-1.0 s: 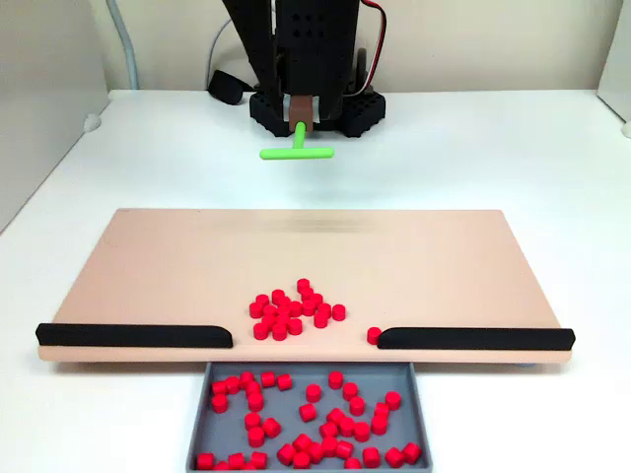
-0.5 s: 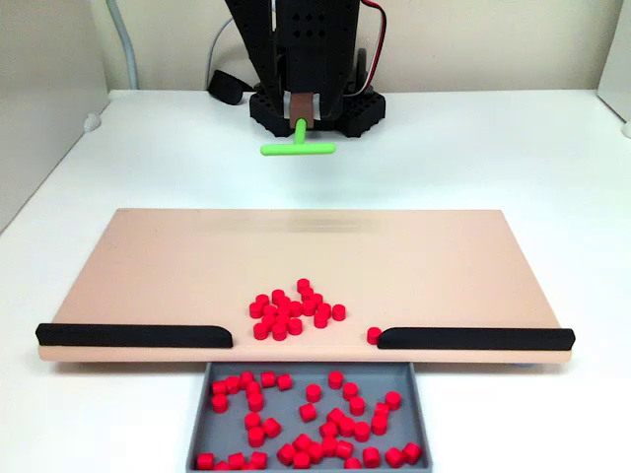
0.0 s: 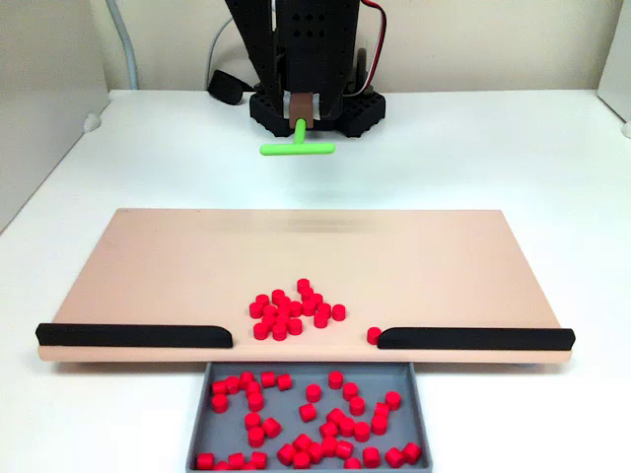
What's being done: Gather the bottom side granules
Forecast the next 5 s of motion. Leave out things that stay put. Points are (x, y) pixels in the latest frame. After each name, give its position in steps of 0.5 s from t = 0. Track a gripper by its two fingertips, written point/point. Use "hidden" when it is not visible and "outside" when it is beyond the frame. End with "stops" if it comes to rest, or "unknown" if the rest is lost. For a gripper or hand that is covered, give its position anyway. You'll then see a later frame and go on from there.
green T-shaped scraper with brown handle: (300, 126) (302, 126) (301, 130) (300, 135) (299, 148) (301, 199) (303, 230) (306, 246) (308, 262) (309, 267) (314, 219)
gripper: (289, 116)/(302, 116) (291, 116)/(305, 116) (288, 118)/(302, 118) (292, 124)/(306, 124) (287, 131)/(300, 131) (289, 182)/(302, 183) (301, 216)/(312, 217) (300, 233)/(314, 234) (298, 255)/(311, 256) (294, 264)/(308, 265) (306, 222)/(320, 223)

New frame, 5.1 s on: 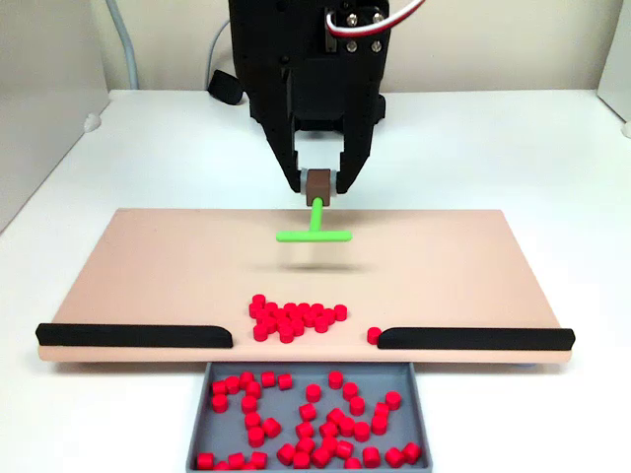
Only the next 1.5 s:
green T-shaped scraper with brown handle: (315, 208) (317, 162) (315, 148) (311, 148)
gripper: (309, 204)/(323, 205) (307, 150)/(321, 150) (304, 136)/(318, 136) (301, 136)/(315, 137)

